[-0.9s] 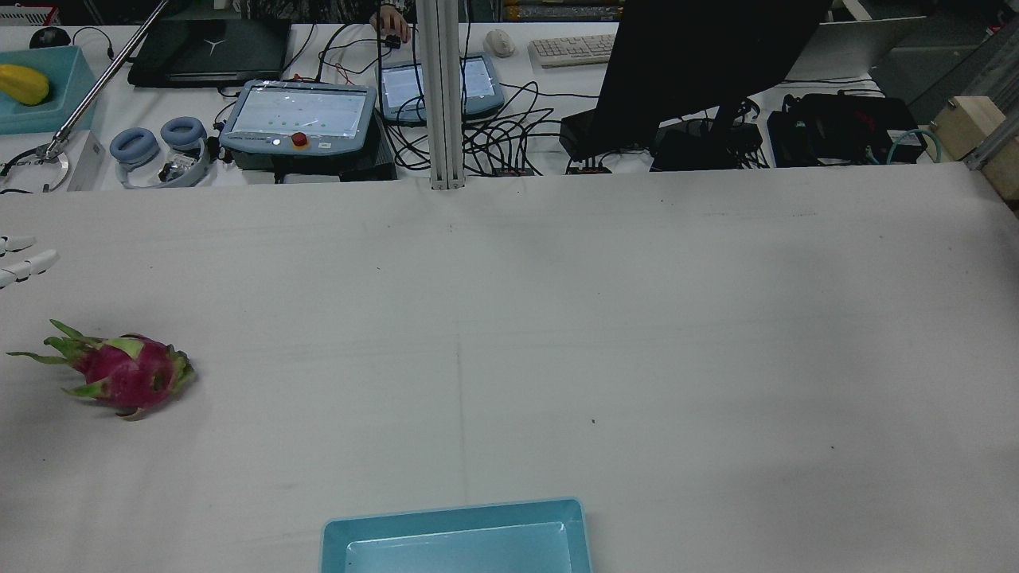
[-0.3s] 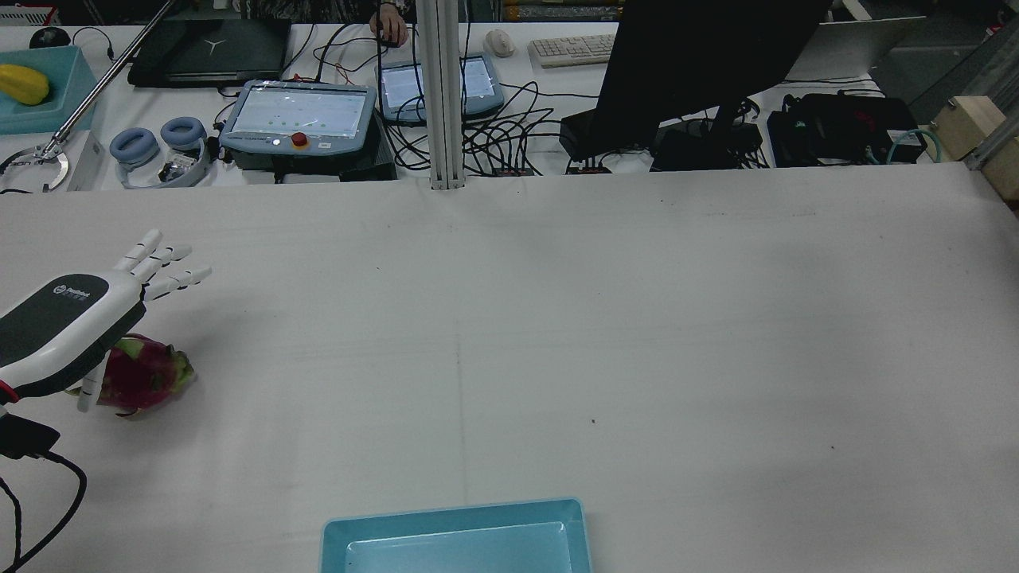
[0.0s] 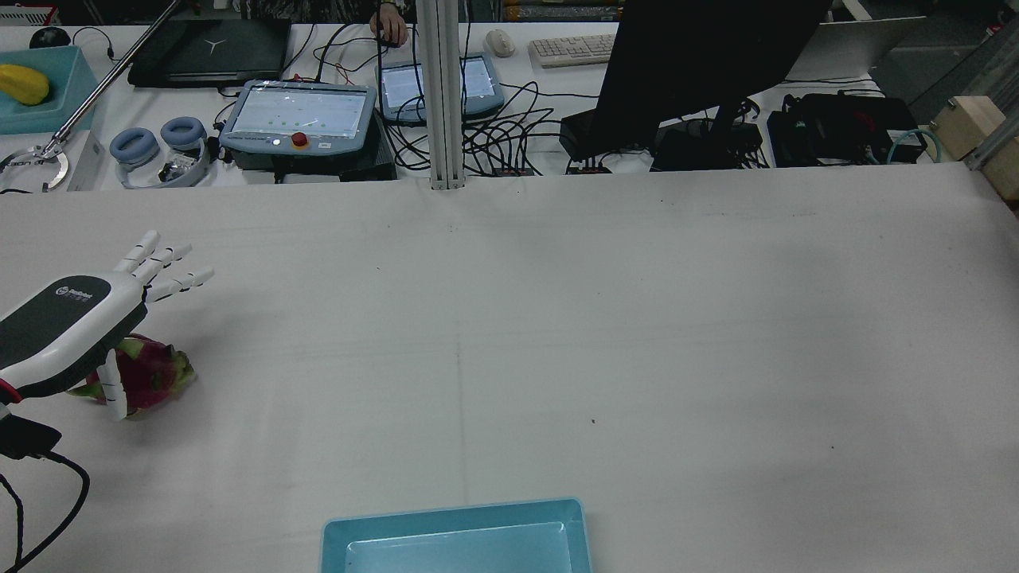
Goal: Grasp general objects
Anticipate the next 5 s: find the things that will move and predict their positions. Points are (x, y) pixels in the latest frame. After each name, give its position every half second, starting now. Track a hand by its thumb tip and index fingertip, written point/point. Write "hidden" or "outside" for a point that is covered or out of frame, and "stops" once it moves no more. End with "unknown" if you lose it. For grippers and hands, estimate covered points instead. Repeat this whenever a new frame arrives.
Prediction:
white five-fingered robot hand: (123, 417)/(213, 272) (130, 427)/(184, 290) (124, 411)/(193, 289) (118, 394)/(203, 288) (113, 389)/(208, 293) (111, 394)/(210, 302) (108, 398)/(212, 310) (109, 401)/(203, 324) (111, 405)/(193, 338) (112, 408)/(187, 349) (113, 408)/(188, 352)

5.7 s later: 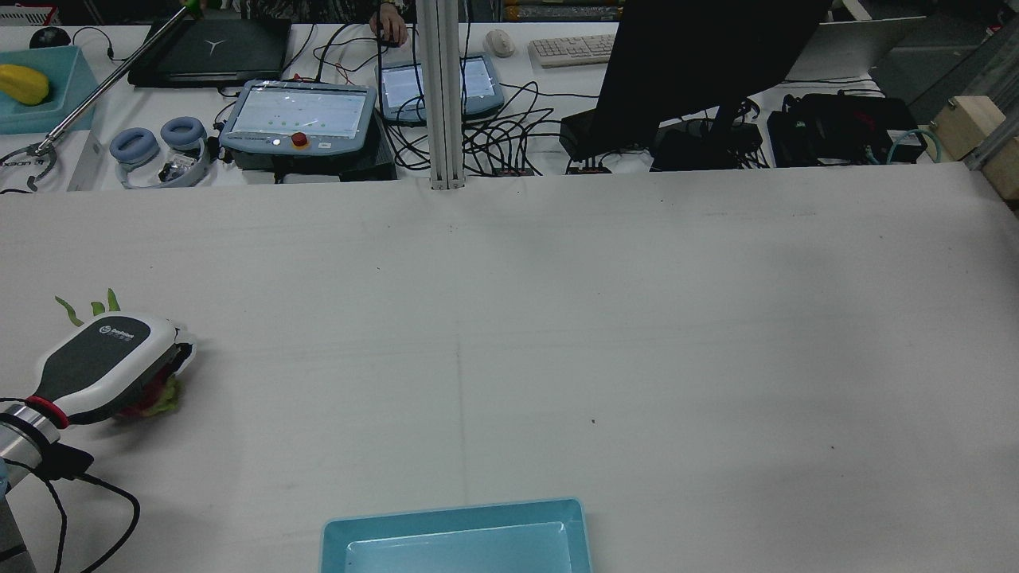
pink dragon fruit: (134, 371) (140, 363) (192, 363) (275, 399) (320, 460) hidden hidden hidden hidden hidden (411, 562)
metal reacher grabber tool: (96, 91) (96, 91) (98, 90) (82, 78) (46, 53) (31, 43) stops
white five-fingered robot hand: (115, 409)/(189, 357) (119, 403)/(193, 353) (146, 403)/(229, 356) (198, 433)/(290, 387) (238, 483)/(317, 435) outside outside outside outside (358, 571)/(509, 571) (304, 560)/(443, 540)

